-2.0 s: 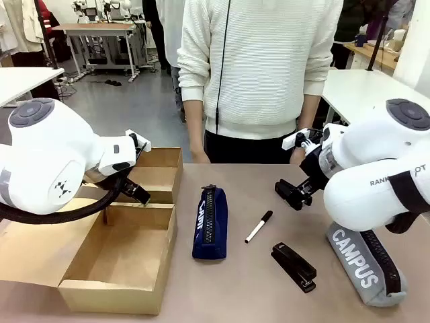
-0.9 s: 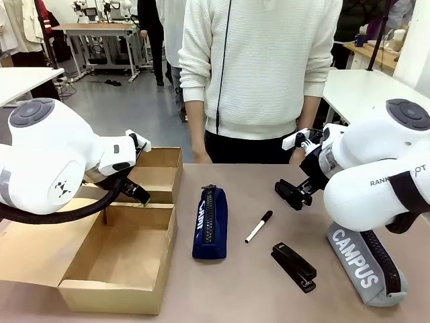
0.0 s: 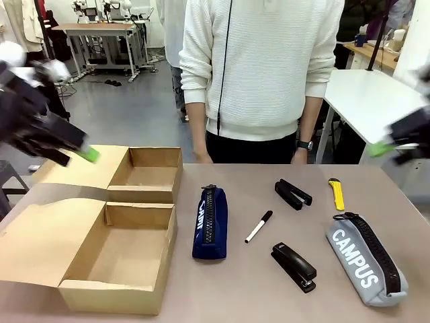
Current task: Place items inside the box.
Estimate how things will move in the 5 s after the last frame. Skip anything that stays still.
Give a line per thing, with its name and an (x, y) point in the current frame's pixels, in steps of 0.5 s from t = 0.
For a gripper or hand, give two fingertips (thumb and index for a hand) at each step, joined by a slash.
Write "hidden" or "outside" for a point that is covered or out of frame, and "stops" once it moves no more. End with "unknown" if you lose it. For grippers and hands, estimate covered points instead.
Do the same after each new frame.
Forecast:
yellow utility knife: (337, 194) (337, 194) (337, 194) (337, 194) (337, 194) (337, 194) (337, 194) (337, 194) (314, 166) (240, 127) (181, 160)
hand on the left: (212, 166)/(206, 175) (212, 166)/(206, 175) (212, 166)/(205, 175) (211, 166)/(205, 175) (211, 166)/(204, 175) (211, 165)/(204, 175) (209, 165)/(203, 174) (208, 164)/(202, 174) (228, 153)/(225, 161) (241, 125)/(244, 140) (186, 149)/(175, 160)
hand on the right: (291, 166)/(296, 176) (292, 166)/(297, 176) (291, 166)/(296, 176) (290, 166)/(295, 175) (288, 166)/(293, 175) (295, 171)/(301, 181) (314, 186)/(321, 195) (333, 201)/(341, 209) (310, 157)/(322, 170) (246, 121)/(245, 131) (269, 148)/(271, 158)
robot's left gripper: (102, 161)/(77, 163) (47, 140)/(32, 156) (16, 139)/(24, 163) outside outside outside stops
robot's right gripper: (395, 163)/(371, 153) outside outside outside outside outside outside outside outside outside outside

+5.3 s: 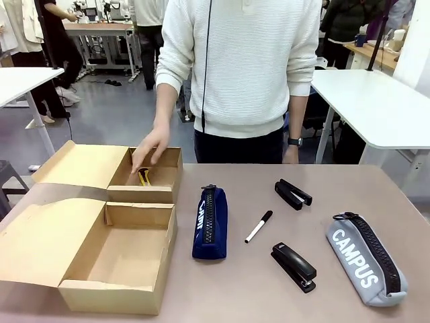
large black stapler: (294, 267) (294, 267) (294, 267) (294, 267) (294, 267) (294, 267) (294, 267) (295, 257) (287, 230) (245, 157) (198, 166)
hand on the left: (153, 163)/(133, 172) (216, 145)/(213, 152) (169, 158)/(165, 168) (171, 159)/(167, 169) (174, 159)/(170, 169) (182, 161)/(177, 171) (190, 164)/(185, 172) (192, 163)/(186, 172) (200, 158)/(196, 167) (217, 141)/(220, 150) (185, 155)/(180, 164)
hand on the right: (282, 165)/(288, 174) (263, 165)/(269, 174) (266, 165)/(272, 174) (266, 165)/(272, 175) (266, 172)/(273, 182) (268, 202)/(278, 218) (270, 233)/(284, 254) (275, 233)/(286, 248) (272, 215)/(279, 223) (251, 141)/(252, 150) (267, 151)/(269, 160)
robot's right gripper: outside outside outside (423, 280)/(396, 292) (429, 280)/(402, 290) (402, 301)/outside outside outside/(427, 259) outside outside outside

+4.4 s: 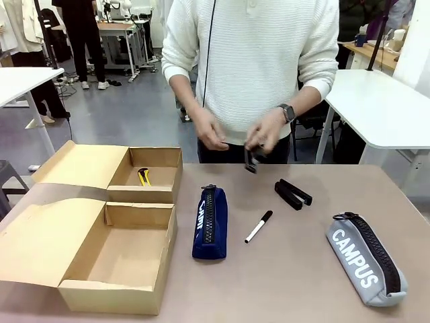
large black stapler: (255, 155) (208, 165) (161, 174) (132, 179) stops
gray CAMPUS pencil case: (367, 260) (367, 260) (367, 260) (367, 260) (367, 260) (367, 260) (367, 260) (367, 260) (366, 261) (369, 260) (382, 254)
hand on the left: (224, 138)/(228, 147) (191, 152)/(188, 161) (159, 166)/(149, 175) (154, 168)/(142, 177) (191, 151)/(186, 160) (206, 145)/(204, 153) (189, 153)/(186, 162) (177, 160)/(172, 170) (183, 162)/(178, 171) (189, 163)/(183, 172) (194, 163)/(187, 172)
hand on the right: (248, 139)/(248, 148) (264, 149)/(266, 158) (279, 159)/(284, 168) (287, 165)/(292, 174) (281, 165)/(286, 175) (276, 166)/(282, 175) (273, 166)/(279, 175) (270, 166)/(276, 176) (271, 166)/(277, 176) (270, 167)/(276, 176) (261, 170)/(266, 181)
robot's right gripper: outside outside outside outside outside (393, 228)/(356, 211) (400, 234)/(359, 223) (384, 254)/(346, 245) (377, 268)/(344, 263) (375, 270)/(352, 266) (367, 268)/(362, 267)

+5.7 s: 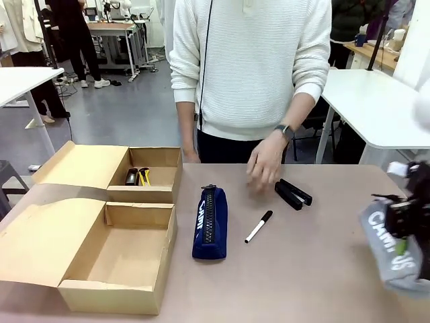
white marker with black cap: (259, 227) (257, 227) (258, 174) (241, 142) (183, 141) (155, 165) (155, 180) hidden hidden hidden hidden
gray CAMPUS pencil case: (400, 246) (422, 246) (388, 236) (403, 228) (327, 235) (249, 242) (215, 229) (115, 242) (96, 254) (87, 241) (97, 247)
cardboard box with hinged lid: (91, 253) (91, 253) (91, 253) (91, 253) (91, 253) (91, 253) (91, 253) (91, 253) (89, 248) (87, 244) (87, 244)
hand on the left: (200, 163)/(193, 172) (196, 163)/(190, 172) (213, 155)/(211, 164) (225, 140)/(229, 149) (180, 133)/(180, 143) (157, 164)/(149, 166) (159, 176)/(157, 181) outside outside (192, 163)/(186, 172) outside
hand on the right: (249, 174)/(252, 186) (247, 205)/(255, 224) (251, 158)/(252, 176) (244, 128)/(238, 143) (253, 141)/(250, 149) outside outside (281, 166)/(286, 175) outside (270, 166)/(276, 175) (265, 165)/(271, 174)
robot's right gripper: (404, 255)/(401, 254) outside (395, 248)/(391, 247) (417, 235)/(413, 233) (333, 235)/(330, 233) (253, 244)/(249, 242) (220, 229)/(217, 227) (125, 238)/(122, 237) (103, 252)/(100, 251) (92, 238)/(89, 236) (104, 243)/(100, 242)

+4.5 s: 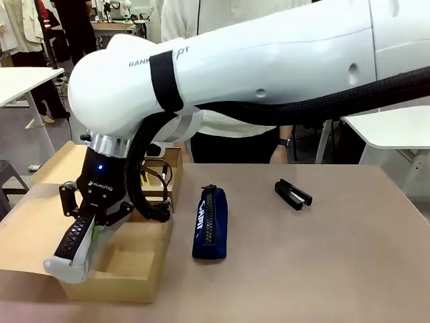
navy blue pencil case: (210, 223) (210, 223) (210, 223) (210, 223) (210, 223) (210, 223) (210, 223) (210, 223) (228, 186) (208, 146) hidden
gray CAMPUS pencil case: (87, 241) (97, 247) (108, 246) (112, 242) (112, 237) (113, 234) (118, 236) stops
hand on the left: (192, 163)/(186, 172) outside outside outside outside (223, 161)/(219, 168) (224, 185)/(218, 193) (222, 199)/(215, 215) (229, 176)/(218, 181) (212, 132)/(203, 142) outside
hand on the right: (270, 166)/(276, 175) (265, 165)/(271, 174) (268, 165)/(274, 175) (273, 166)/(279, 175) (279, 166)/(285, 175) stops
robot's right gripper: (92, 238)/(89, 236) (104, 243)/(100, 242) (114, 244)/(111, 244) (120, 246)/(117, 245) (110, 234)/(108, 233) (115, 238)/(113, 237) (129, 246)/(112, 234) (134, 247)/(108, 228) stops

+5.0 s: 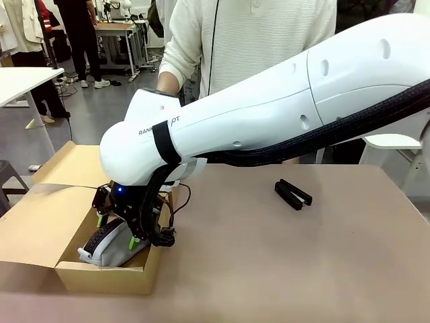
cardboard box with hinged lid: (114, 172) (114, 172) (114, 172) (114, 172) (114, 172) (114, 172) (114, 172) (114, 172) (114, 172) (121, 169) (137, 162)
hand on the left: outside outside outside outside outside (186, 161)/(181, 170) (179, 160)/(174, 169) (185, 161)/(179, 170) (177, 154)/(170, 160) (152, 134)/(146, 133) (134, 115)/(136, 104)
hand on the right: (281, 166)/(286, 175) (279, 165)/(285, 175) (278, 165)/(284, 174) (276, 165)/(282, 174) (273, 165)/(279, 174) (270, 165)/(276, 174) (268, 164)/(274, 174) (267, 163)/(272, 171) (239, 153)/(240, 161) (180, 136)/(171, 149) (139, 124)/(114, 150)
robot's right gripper: (133, 246)/(106, 226) (133, 245)/(106, 225) (130, 234)/(102, 213) (203, 217)/(155, 203) (225, 222)/(177, 208) (295, 148)/(273, 107) (349, 179)/(336, 141) (360, 166)/(351, 123) (364, 169)/(354, 126) (355, 175)/(327, 155) (351, 167)/(325, 150)

